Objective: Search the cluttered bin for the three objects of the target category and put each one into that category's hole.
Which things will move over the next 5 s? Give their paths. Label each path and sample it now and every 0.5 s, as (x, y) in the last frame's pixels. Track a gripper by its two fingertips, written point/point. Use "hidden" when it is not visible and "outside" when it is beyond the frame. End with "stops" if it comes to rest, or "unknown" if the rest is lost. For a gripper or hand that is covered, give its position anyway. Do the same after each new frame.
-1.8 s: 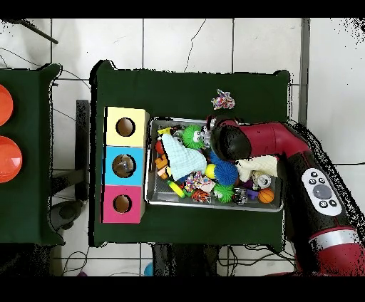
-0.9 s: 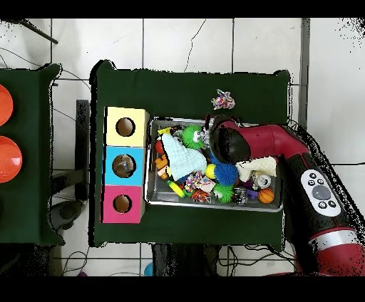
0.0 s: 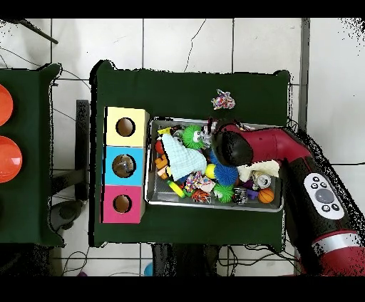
gripper: (215, 118)/(226, 118) (211, 122)/(221, 122) (206, 125)/(217, 125) (207, 126)/(218, 125) (212, 127)/(223, 127) (213, 128)/(224, 128) (211, 128)/(221, 128) (210, 128)/(220, 128) (210, 128)/(221, 128) (210, 127)/(221, 128) (211, 123)/(222, 123)

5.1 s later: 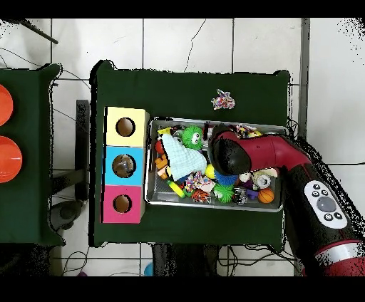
gripper: (211, 122)/(222, 123) (212, 122)/(223, 122) (217, 123)/(228, 124) (221, 124)/(232, 125) (216, 123)/(227, 124) (214, 123)/(225, 124) (219, 124)/(230, 125) stops

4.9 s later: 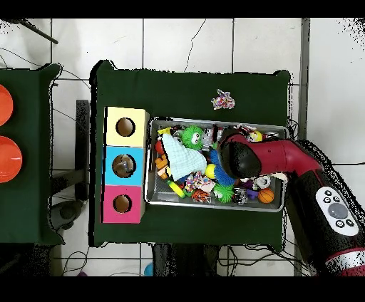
gripper: (220, 125)/(231, 126) (219, 125)/(230, 126) (219, 126)/(230, 126) (217, 125)/(227, 126) (215, 126)/(226, 126) (220, 127)/(231, 128) (219, 130)/(230, 130) (212, 129)/(222, 129) (212, 129)/(222, 129) (214, 130)/(225, 130) (215, 130)/(226, 130)

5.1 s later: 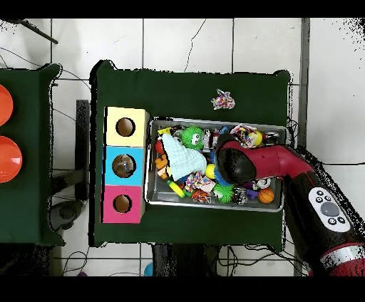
gripper: (215, 130)/(226, 130) (211, 131)/(222, 131) (209, 138)/(220, 139) (209, 143)/(219, 144) (209, 144)/(220, 145) (207, 147)/(218, 149) (207, 150)/(218, 152) (210, 151)/(221, 152) (212, 149)/(223, 150) (214, 147)/(225, 149) (214, 146)/(225, 148)

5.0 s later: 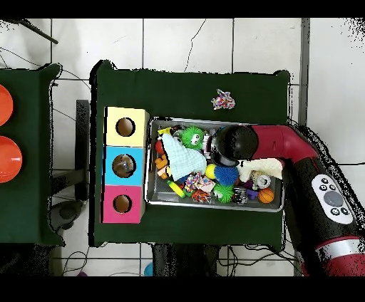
gripper: (214, 146)/(225, 148) (217, 136)/(228, 138) (219, 132)/(230, 134) (219, 131)/(231, 134) (220, 128)/(231, 129) (220, 124)/(231, 125) (220, 123)/(231, 125) (220, 124)/(231, 125) (220, 122)/(231, 124) (220, 118)/(231, 119) (221, 118)/(232, 119)

